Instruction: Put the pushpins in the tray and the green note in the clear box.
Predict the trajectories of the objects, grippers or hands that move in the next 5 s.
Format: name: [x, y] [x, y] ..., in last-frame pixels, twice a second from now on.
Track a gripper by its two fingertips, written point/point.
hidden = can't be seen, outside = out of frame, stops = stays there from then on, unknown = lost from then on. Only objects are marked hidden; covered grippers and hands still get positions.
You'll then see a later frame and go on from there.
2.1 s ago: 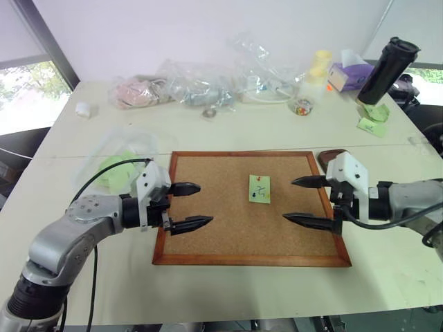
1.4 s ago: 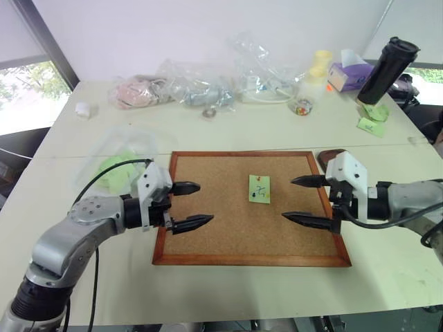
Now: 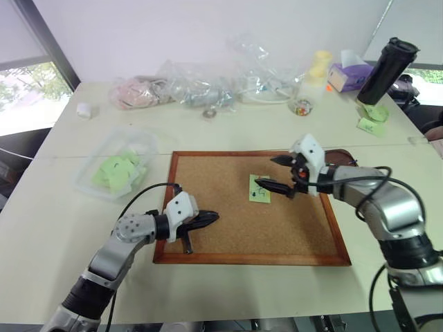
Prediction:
red pushpin: [259, 178] [259, 178] [259, 178] hidden hidden hidden hidden hidden hidden [328, 162] [328, 162]
right gripper: [270, 160]/[254, 181] [264, 169]/[254, 180] [261, 174]/[255, 180] [259, 172]/[258, 174] [268, 158]/[267, 159] [292, 159]/[291, 161] [316, 160]/[314, 162] [324, 161]/[320, 165] [298, 172]/[290, 182] [273, 183]/[260, 200] [272, 184]/[262, 196]

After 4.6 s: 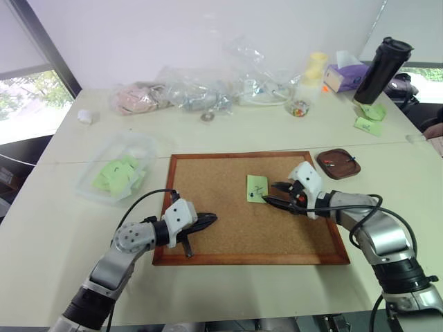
right gripper: [271, 185]/[262, 197] [272, 184]/[262, 196] [274, 183]/[263, 196] [272, 180]/[260, 196] [265, 180]/[253, 200] [261, 187]/[254, 200] [259, 191]/[259, 193] [280, 164]/[279, 166] [328, 154]/[327, 156] [341, 150]/[335, 152] [345, 146]/[333, 149]

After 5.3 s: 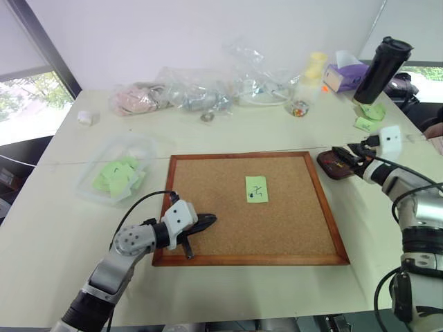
green note: [257, 190] [256, 190] [256, 190] [255, 190] [254, 189] [253, 187] [253, 185] [248, 185] [242, 187] [235, 190] [229, 194]
left gripper: [216, 216]/[217, 219] [216, 216]/[217, 219] [216, 216]/[217, 219] [215, 216]/[217, 219] [219, 202]/[223, 206] [223, 183]/[232, 188] [228, 163]/[241, 170] [233, 169]/[241, 173] [234, 175]/[238, 178] [235, 182]/[235, 183] [230, 187]/[230, 188]
right gripper: [347, 144]/[332, 147] [319, 155]/[307, 160] [285, 173]/[277, 179] [251, 190]/[246, 198] [248, 194]/[247, 197] [248, 194]/[247, 197] [247, 193]/[246, 197] [260, 176]/[259, 180] [276, 156]/[275, 159] [292, 137]/[291, 139] [327, 143]/[324, 146]

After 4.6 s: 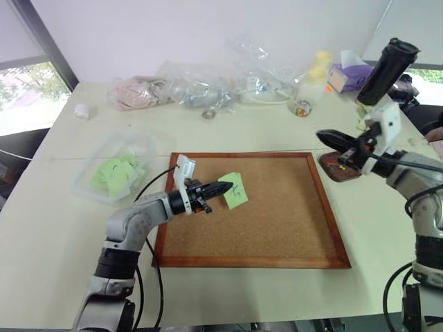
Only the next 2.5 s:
green note: [233, 190] [229, 195] [224, 199] [221, 197] [183, 169] [106, 149]
left gripper: [233, 183]/[233, 184] [229, 188]/[229, 189] [225, 193]/[226, 194] [222, 191]/[223, 193] [185, 163]/[186, 164] [106, 142]/[107, 145]
right gripper: [317, 132]/[316, 134] [329, 146]/[325, 148] [342, 159]/[335, 162] [329, 161]/[319, 169] [271, 173]/[266, 190] [252, 175]/[248, 193]

